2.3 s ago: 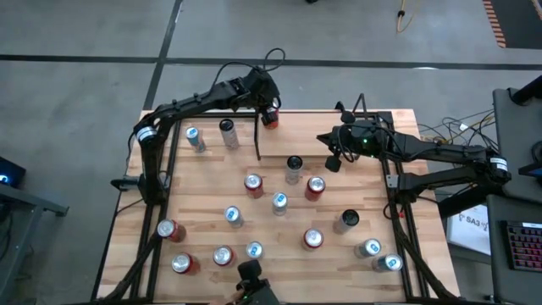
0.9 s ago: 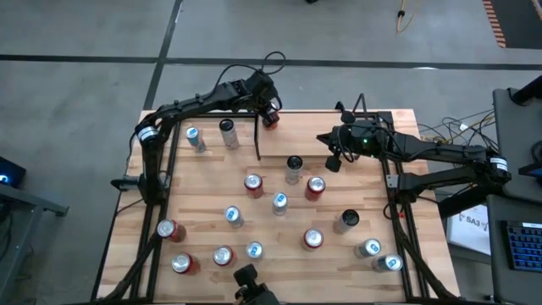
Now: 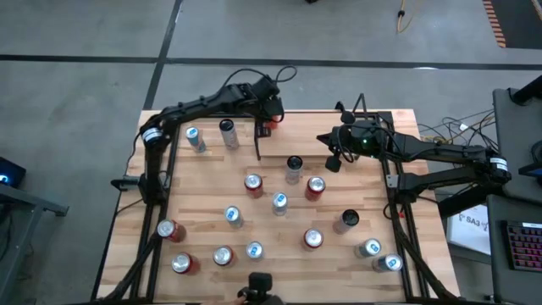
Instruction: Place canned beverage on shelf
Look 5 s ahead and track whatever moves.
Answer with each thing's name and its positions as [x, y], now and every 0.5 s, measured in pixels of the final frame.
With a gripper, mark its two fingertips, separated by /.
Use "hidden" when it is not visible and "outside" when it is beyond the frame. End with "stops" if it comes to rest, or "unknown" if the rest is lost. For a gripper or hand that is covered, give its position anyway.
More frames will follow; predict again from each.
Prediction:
robot's left gripper: [271, 116]/[271, 116] [272, 116]/[272, 116] [274, 115]/[274, 115] [261, 128]/[261, 128] [246, 120]/[246, 120] [232, 117]/[232, 117] [233, 117]/[233, 117] [237, 124]/[237, 124] [243, 156]/[243, 156] [243, 178]/[243, 178] [248, 177]/[248, 177]
robot's right gripper: [316, 137]/[316, 137] [316, 137]/[316, 137] [316, 137]/[316, 137] [313, 136]/[313, 136] [287, 119]/[287, 119] [278, 111]/[278, 111] [275, 113]/[275, 113] [275, 128]/[275, 128] [290, 170]/[290, 170] [296, 205]/[296, 205] [281, 215]/[281, 203]

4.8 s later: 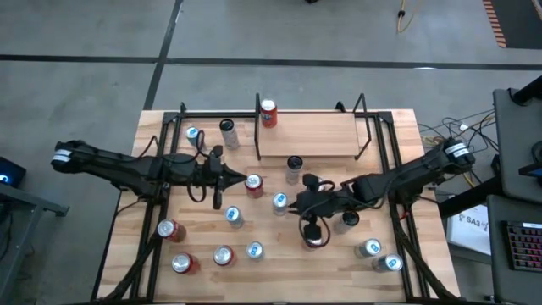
slim blue and silver can: [279, 203] [279, 203] [279, 203] [280, 193] [280, 182] [289, 160] [311, 121] stops
robot's left gripper: [247, 177]/[247, 177] [247, 177]/[247, 177] [247, 177]/[247, 177] [247, 168]/[247, 168] [247, 164]/[247, 164] stops
robot's right gripper: [288, 210]/[288, 207] [277, 210]/[278, 190] [277, 205]/[281, 185] [275, 203]/[278, 188] [275, 197]/[278, 185] [285, 145]/[292, 133] [304, 123]/[312, 113] [307, 120]/[314, 112] [306, 121]/[314, 113] [304, 121]/[315, 111] [305, 116]/[317, 105]

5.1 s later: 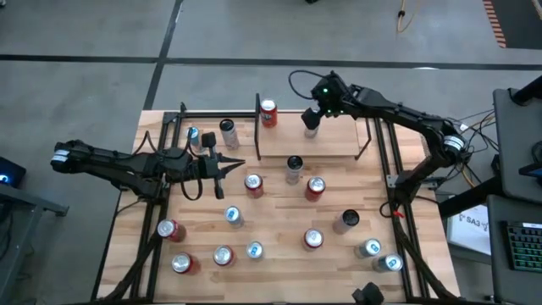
robot's right gripper: [305, 113]/[318, 103] [309, 134]/[319, 121] [315, 149]/[325, 137] [311, 146]/[320, 133] [310, 145]/[319, 132] [310, 145]/[319, 132] [309, 145]/[318, 132] [309, 143]/[315, 133] [313, 133]/[313, 133] [314, 125]/[314, 125] [310, 124]/[310, 124]

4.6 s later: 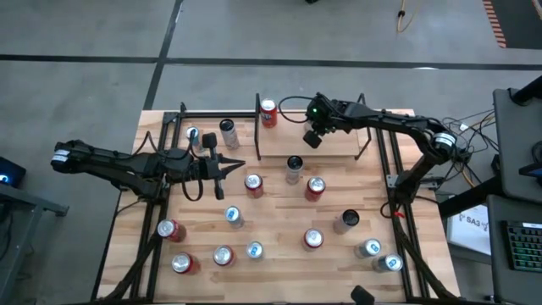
robot's right gripper: [315, 125]/[315, 125] [309, 121]/[309, 121] [302, 124]/[302, 124] [301, 141]/[301, 141] [296, 166]/[296, 166] [286, 179]/[286, 179] [292, 172]/[292, 172] [305, 175]/[306, 175] [309, 181]/[320, 174] [310, 184]/[327, 174] [309, 190]/[325, 181]

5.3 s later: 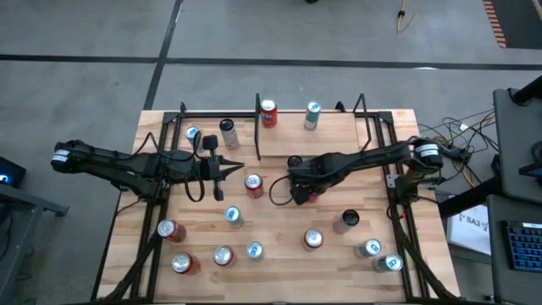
red soda can: [313, 191] [311, 192] [317, 171] [323, 151] [326, 138] stops
robot's right gripper: [304, 195]/[320, 186] [303, 197]/[316, 190] [311, 195]/[324, 187] [318, 152]/[331, 143] [322, 144]/[332, 135] [318, 144]/[329, 134] [316, 144]/[328, 133] [314, 140]/[327, 130] [308, 125]/[322, 116] [308, 140]/[309, 139] [318, 138]/[318, 138]

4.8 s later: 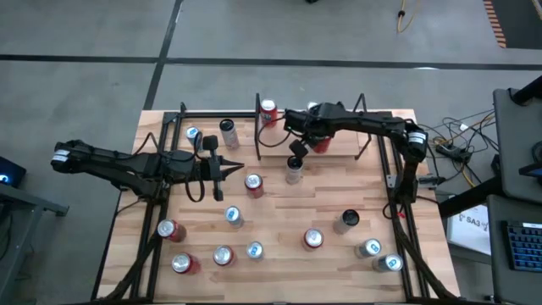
red soda can: [322, 140] [324, 139] [327, 138] [329, 137] [330, 136] [333, 136] [336, 137] [337, 136] [337, 132] [338, 129] [339, 123]
robot's right gripper: [313, 139]/[313, 139] [322, 137]/[322, 137] [323, 135]/[323, 135] [327, 126]/[327, 126] [329, 129]/[329, 129] [333, 130]/[333, 130] [336, 131]/[336, 131] [328, 139]/[328, 139] [337, 141]/[337, 141] [340, 128]/[340, 128] [340, 125]/[340, 125]

